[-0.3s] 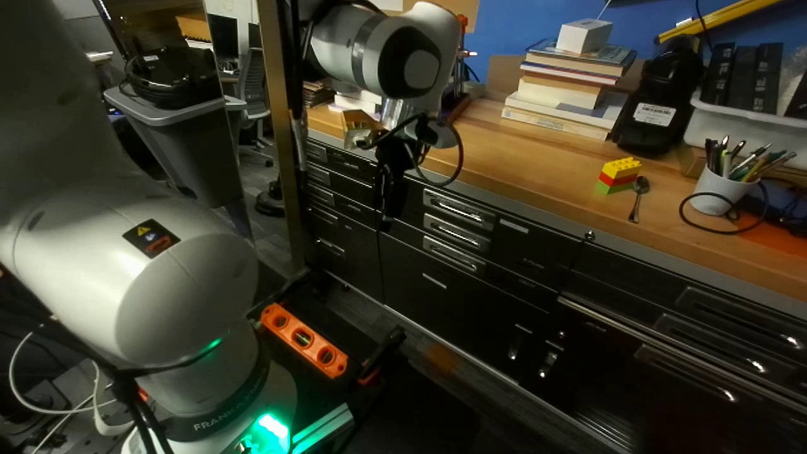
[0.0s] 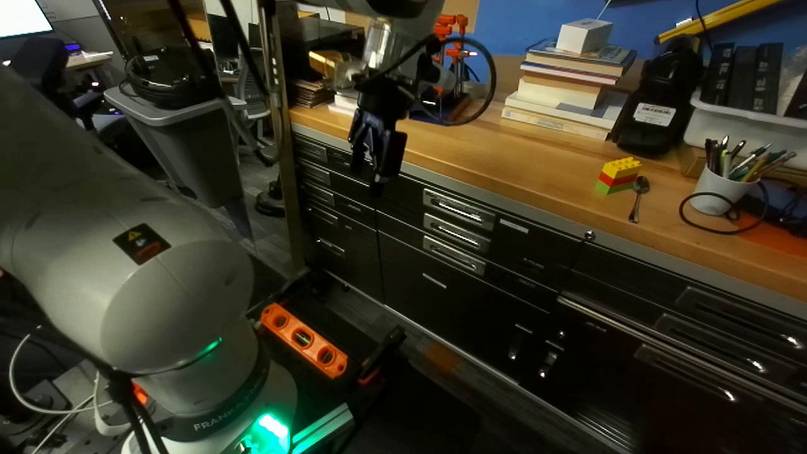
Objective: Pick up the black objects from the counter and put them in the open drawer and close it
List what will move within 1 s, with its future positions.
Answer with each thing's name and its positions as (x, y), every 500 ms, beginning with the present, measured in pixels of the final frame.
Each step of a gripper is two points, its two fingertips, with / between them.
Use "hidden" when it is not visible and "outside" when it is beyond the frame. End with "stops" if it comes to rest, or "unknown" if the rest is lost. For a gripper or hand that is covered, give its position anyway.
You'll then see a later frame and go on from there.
gripper: (376, 195)/(356, 174) (365, 144)/(327, 122) (392, 132)/(335, 106)

